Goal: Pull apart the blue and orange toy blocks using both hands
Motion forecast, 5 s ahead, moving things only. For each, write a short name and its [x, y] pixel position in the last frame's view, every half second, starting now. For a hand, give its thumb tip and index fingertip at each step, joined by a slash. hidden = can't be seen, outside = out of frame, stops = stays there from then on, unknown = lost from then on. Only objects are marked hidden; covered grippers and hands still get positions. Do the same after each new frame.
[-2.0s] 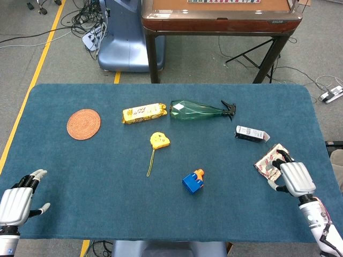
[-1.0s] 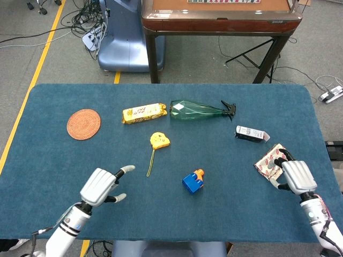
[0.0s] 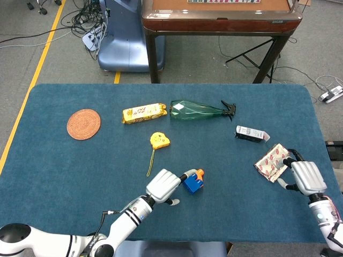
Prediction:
blue toy block: [192, 183] [193, 183] [193, 183] [193, 181] [189, 178] [186, 176] [186, 176] [185, 177] [186, 177] [182, 172] [177, 168]
orange toy block: [199, 176] [199, 176] [199, 176] [199, 176] [198, 177] [196, 178] [196, 178] [196, 178] [196, 178] [192, 172] [188, 167]
left robot hand: [178, 201]/[195, 171] [191, 202]/[209, 173] [197, 200]/[215, 171] [198, 197]/[215, 168] [189, 188]/[204, 158] [180, 186]/[190, 161] [183, 188]/[191, 164] [183, 187]/[189, 166] [184, 187]/[188, 166] [180, 183]/[182, 162] [176, 180]/[178, 158]
right robot hand: [279, 180]/[278, 165] [280, 180]/[279, 167] [281, 182]/[280, 168] [283, 182]/[281, 169] [281, 182]/[279, 169] [279, 182]/[278, 169] [279, 182]/[278, 170] [279, 183]/[278, 170] [277, 182]/[276, 170] [270, 179]/[266, 164] [245, 167]/[242, 152]

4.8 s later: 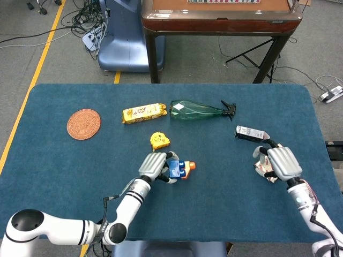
blue toy block: [177, 169] [178, 167] [182, 165] [178, 162] [178, 162] [181, 163] [181, 163] [180, 163] [180, 163] [180, 164] [182, 164]
orange toy block: [188, 169] [189, 166] [193, 164] [190, 161] [189, 161] [192, 162] stops
left robot hand: [176, 180]/[178, 159] [177, 178]/[179, 156] [181, 177]/[183, 155] [178, 173]/[179, 151] [178, 174]/[178, 152] [180, 175]/[181, 153] stops
right robot hand: [257, 170]/[254, 155] [228, 162]/[224, 146] [203, 158]/[197, 143] [201, 164]/[195, 149] [201, 163]/[196, 151] [200, 164]/[196, 152] [200, 163]/[196, 152] [199, 163]/[196, 153] stops

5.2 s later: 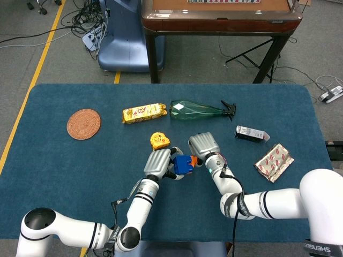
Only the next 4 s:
blue toy block: [183, 165] [182, 164] [181, 164] [177, 163] [174, 163] [168, 152] stops
orange toy block: [192, 162] [192, 162] [191, 163] [193, 164] [199, 165] [206, 172] stops
left robot hand: [183, 176]/[182, 154] [182, 175]/[181, 153] [182, 176]/[181, 154] [177, 175]/[176, 153] [174, 175]/[173, 150] [162, 171]/[159, 137] [117, 166]/[113, 131] [66, 181]/[58, 145] [42, 192]/[35, 156]
right robot hand: [197, 165]/[193, 155] [197, 166]/[194, 156] [195, 167]/[192, 156] [200, 167]/[197, 157] [207, 168]/[204, 157] [211, 165]/[199, 132] [230, 164]/[217, 132] [257, 172]/[248, 139] [276, 175]/[270, 144]

